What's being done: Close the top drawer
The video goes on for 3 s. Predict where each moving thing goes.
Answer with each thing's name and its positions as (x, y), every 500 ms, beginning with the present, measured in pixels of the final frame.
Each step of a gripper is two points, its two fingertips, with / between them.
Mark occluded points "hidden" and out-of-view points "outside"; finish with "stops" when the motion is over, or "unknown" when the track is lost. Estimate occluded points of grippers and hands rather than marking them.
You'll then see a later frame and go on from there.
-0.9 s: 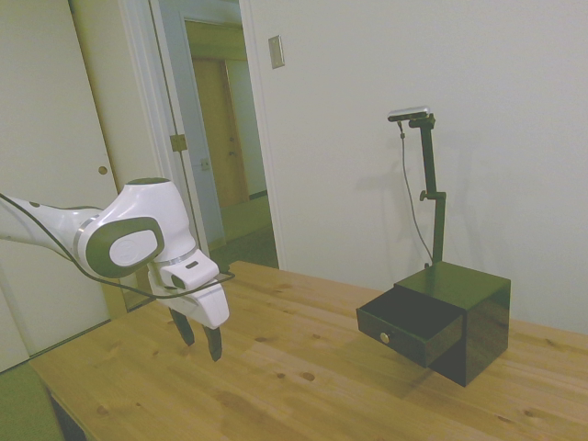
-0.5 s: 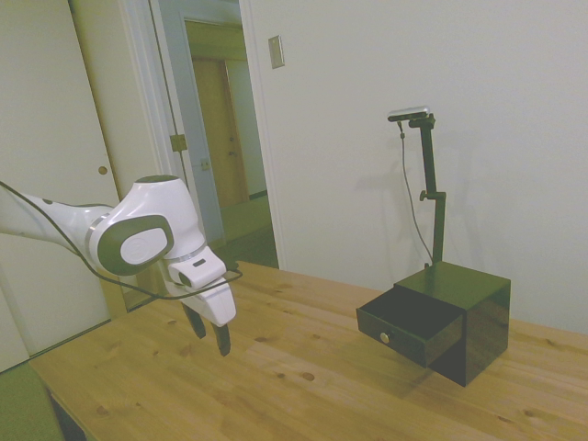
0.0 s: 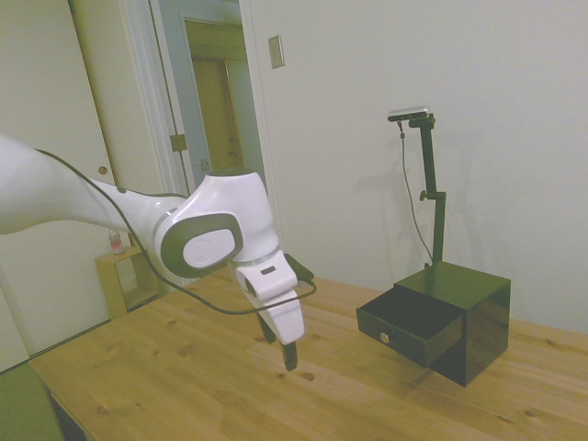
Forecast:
black drawer with brass knob: (411, 325) (411, 325) (411, 325) (411, 325) (411, 325) (414, 317) (434, 309)
gripper: (291, 364)/(273, 339) (350, 354)/(329, 330) (368, 348)/(346, 326) (365, 349)/(347, 331) (370, 343)/(360, 334) (373, 325)/(373, 325) (399, 318)/(399, 318)

